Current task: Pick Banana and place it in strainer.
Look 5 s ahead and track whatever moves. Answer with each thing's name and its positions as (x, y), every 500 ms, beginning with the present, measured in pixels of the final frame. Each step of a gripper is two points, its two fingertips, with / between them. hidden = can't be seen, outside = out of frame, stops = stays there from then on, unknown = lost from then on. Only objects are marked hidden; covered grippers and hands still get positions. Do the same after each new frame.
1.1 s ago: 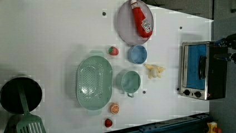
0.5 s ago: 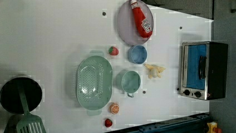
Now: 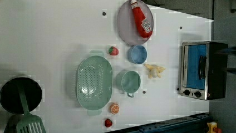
peeled yellow toy banana: (155, 71) (155, 71) (155, 71) (155, 71) (158, 73) (161, 75) (161, 74) (159, 73) (147, 76) (91, 101) (84, 91)
black robot gripper: (216, 52)/(222, 69) (165, 67)/(175, 78) (162, 68)/(171, 80) (157, 68)/(165, 79) (160, 70)/(166, 77) (162, 71)/(167, 76) (161, 71)/(166, 74) (160, 69)/(165, 72) (147, 72)/(153, 76) (91, 97)/(96, 100) (88, 87)/(96, 93)

